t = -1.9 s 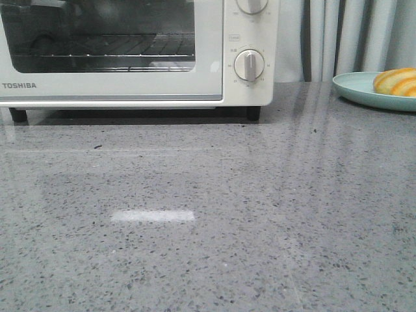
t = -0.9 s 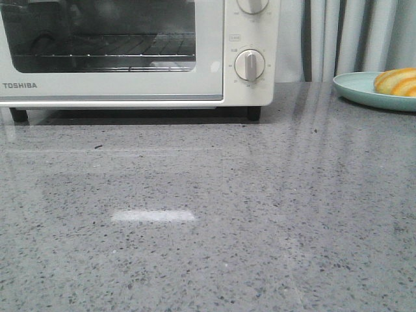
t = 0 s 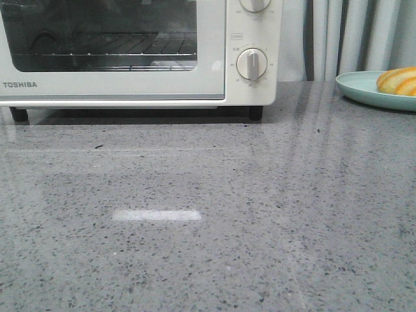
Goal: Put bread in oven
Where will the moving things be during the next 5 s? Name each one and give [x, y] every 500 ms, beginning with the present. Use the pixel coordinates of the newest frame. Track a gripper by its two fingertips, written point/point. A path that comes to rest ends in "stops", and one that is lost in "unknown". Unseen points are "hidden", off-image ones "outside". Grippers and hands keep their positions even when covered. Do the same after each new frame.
oven door with glass window: [109, 44] [109, 44] [109, 44] [109, 44] [109, 44] [109, 44] [110, 47] [109, 132] stops

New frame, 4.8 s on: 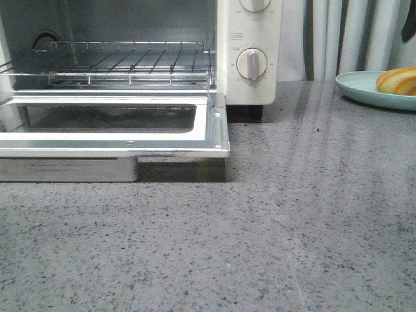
golden striped croissant: [403, 83] [403, 83] [396, 62] hidden hidden hidden hidden [105, 46] stops
right gripper: [404, 42]/[415, 39] [395, 94]/[415, 86] [402, 73]/[415, 64] outside outside outside outside outside outside outside outside

